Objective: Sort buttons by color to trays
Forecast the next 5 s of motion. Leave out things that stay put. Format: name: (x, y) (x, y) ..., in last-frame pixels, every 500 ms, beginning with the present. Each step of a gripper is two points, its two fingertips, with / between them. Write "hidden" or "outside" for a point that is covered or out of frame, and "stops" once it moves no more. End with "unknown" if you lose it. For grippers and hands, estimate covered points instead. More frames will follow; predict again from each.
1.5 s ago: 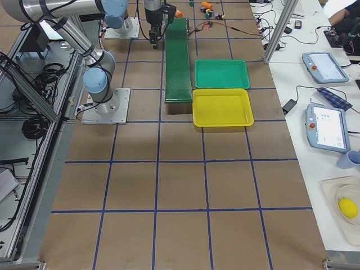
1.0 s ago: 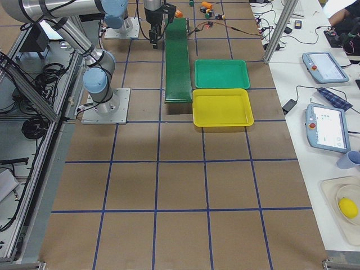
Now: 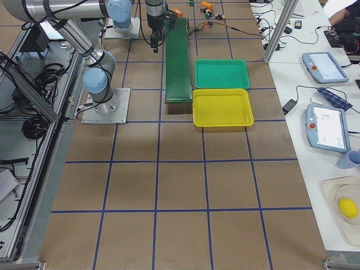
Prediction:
orange cylinder with white print: (178, 13) (178, 13) (178, 13) (178, 13) (179, 11) (181, 10) (182, 10) hidden (174, 26) stops
robot's left gripper: outside (187, 0)/(182, 5) (183, 10)/(176, 14) (184, 13)/(177, 17) (183, 15)/(178, 17) (184, 10)/(180, 12) (182, 18)/(176, 20) (181, 21)/(173, 22) (193, 7)/(182, 9) (207, 3)/(201, 7) (216, 11)/(214, 17)
robot's right gripper: (160, 41)/(156, 52) (162, 44)/(158, 55) (166, 44)/(163, 55) (166, 44)/(163, 55) stops

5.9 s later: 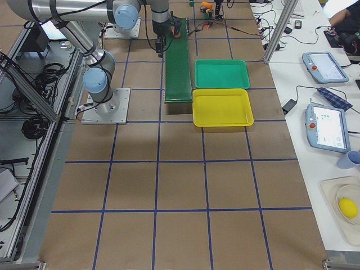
orange cylinder with white print: (175, 32) (175, 34) (175, 36) (175, 37) (175, 39) (175, 40) (175, 42) (175, 44) (175, 45) (176, 47) (176, 49)
yellow push button: (219, 17) (208, 15) (196, 14) (180, 20) (179, 22) (178, 25) (177, 27) (177, 28) (177, 30) (177, 31) (177, 33)
robot's left gripper: (217, 18)/(216, 20) (210, 15)/(210, 17) (194, 15)/(194, 18) (179, 21)/(179, 23) (173, 23)/(174, 26) (181, 10)/(180, 16) outside/(194, 4) outside/(203, 2) (210, 2)/(204, 6) (208, 5)/(202, 8) (205, 5)/(202, 7)

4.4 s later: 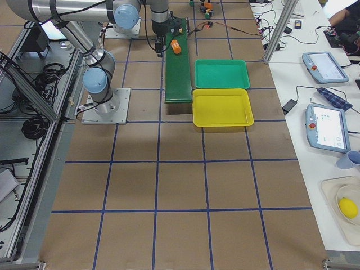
orange cylinder with white print: (175, 47) (176, 49) (176, 51) (176, 53) (176, 54) (176, 56) (176, 58) (176, 60) (176, 62) (177, 64) (177, 66)
plain orange cylinder: (207, 5) (205, 3) (203, 2) (194, 5) (184, 9) hidden hidden hidden (174, 26) hidden hidden
yellow push button: (177, 31) (177, 33) (177, 35) (177, 37) (177, 38) (177, 40) (177, 42) (177, 44) (177, 46) (177, 47) (177, 49)
robot's left gripper: (208, 5)/(202, 8) (206, 6)/(202, 7) (203, 1)/(200, 3) (189, 5)/(188, 7) (178, 11)/(175, 14) (175, 20)/(169, 21) (178, 22)/(171, 23) (189, 8)/(180, 11) (201, 1)/(193, 5) (207, 5)/(199, 8) (206, 10)/(198, 13)
robot's right gripper: (164, 46)/(160, 57) (164, 46)/(160, 57) (163, 46)/(160, 57) (163, 46)/(160, 57) (163, 46)/(160, 57) (163, 46)/(160, 57) (163, 46)/(160, 57) (163, 46)/(160, 57) (164, 46)/(161, 57) (177, 51)/(174, 62) (182, 56)/(179, 67)

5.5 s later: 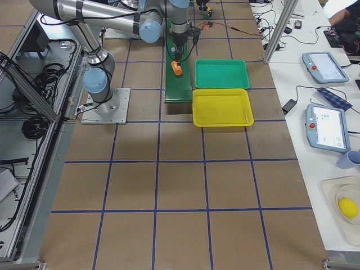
orange cylinder with white print: (177, 68) (177, 70) (177, 72) (177, 74) (177, 76) (177, 78) (177, 80) (177, 82) (177, 84) (177, 86) (177, 88)
yellow push button: (177, 51) (178, 52) (178, 54) (178, 56) (178, 57) (178, 59) (178, 61) (178, 63) (178, 65) (178, 66) (184, 66)
yellow push button: (205, 10) (195, 7) hidden hidden hidden hidden hidden hidden hidden hidden hidden
robot's left gripper: (203, 10)/(200, 12) (196, 6)/(193, 7) (179, 13)/(178, 15) (169, 22)/(168, 24) (175, 19)/(174, 24) (193, 5)/(191, 12) (205, 2)/(206, 9) (207, 8)/(210, 14) (211, 10)/(215, 15) (210, 14)/(213, 18) (209, 16)/(211, 19)
robot's right gripper: (182, 54)/(179, 65) (182, 53)/(179, 64) (180, 49)/(178, 61) (179, 51)/(177, 62) (178, 54)/(176, 65) (182, 54)/(180, 65) (183, 53)/(182, 64) (181, 56)/(181, 67) (179, 60)/(179, 70) (177, 64)/(176, 72) (177, 64)/(177, 69)

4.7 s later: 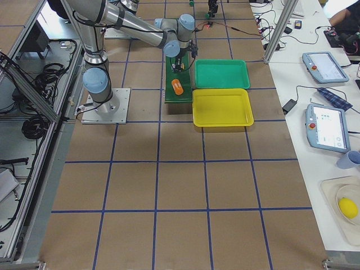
orange cylinder with white print: (177, 87) (177, 89) (177, 91) (177, 94) (178, 96) (180, 104) (183, 114) (186, 122) stops
plain orange cylinder: hidden hidden (177, 53) hidden hidden hidden hidden hidden hidden hidden (177, 66)
yellow push button: (178, 67) (186, 66) (195, 66) (201, 69) (206, 77) (208, 85) (208, 94) (208, 103) stops
green push button: (210, 14) hidden hidden hidden (177, 24) (176, 27) (176, 28) (176, 30) hidden hidden hidden
robot's left gripper: (210, 14)/(213, 19) (208, 16)/(210, 18) (202, 13)/(203, 15) (186, 18)/(186, 20) (178, 25)/(177, 27) (183, 20)/(182, 25) outside/(192, 5) outside outside/(191, 1) (197, 3)/(187, 4) (194, 5)/(188, 6)
robot's right gripper: (176, 67)/(176, 71) (180, 61)/(180, 65) (193, 61)/(193, 66) (201, 71)/(200, 76) (204, 77)/(204, 82) (207, 84)/(206, 88) (207, 88)/(206, 92) (207, 86)/(205, 92) (207, 79)/(205, 88) (202, 63)/(199, 74) (193, 58)/(191, 69)

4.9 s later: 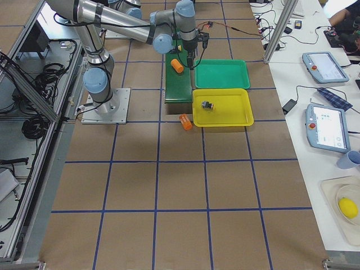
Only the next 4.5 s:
plain orange cylinder: (177, 66) (177, 68) (177, 70) (177, 72) (177, 74) (178, 77) (178, 79) (178, 81) (179, 83) (179, 86)
yellow push button: (175, 48) (175, 50) (175, 52) (175, 54) (175, 56) (175, 58) (176, 60) (176, 62) (176, 64) (176, 67)
robot's left gripper: (194, 5)/(188, 6) (191, 2)/(188, 3) (189, 2)/(188, 3) (183, 14)/(183, 16) (182, 24)/(182, 26) (182, 20)/(182, 25) (184, 4)/(184, 11) outside stops
robot's right gripper: (194, 59)/(192, 70) (189, 57)/(187, 68) (188, 55)/(186, 66) (187, 54)/(186, 65) (184, 53)/(183, 64) (182, 53)/(180, 64) (180, 54)/(177, 64) (179, 56)/(176, 66) (178, 59)/(175, 68) (176, 65)/(174, 71)

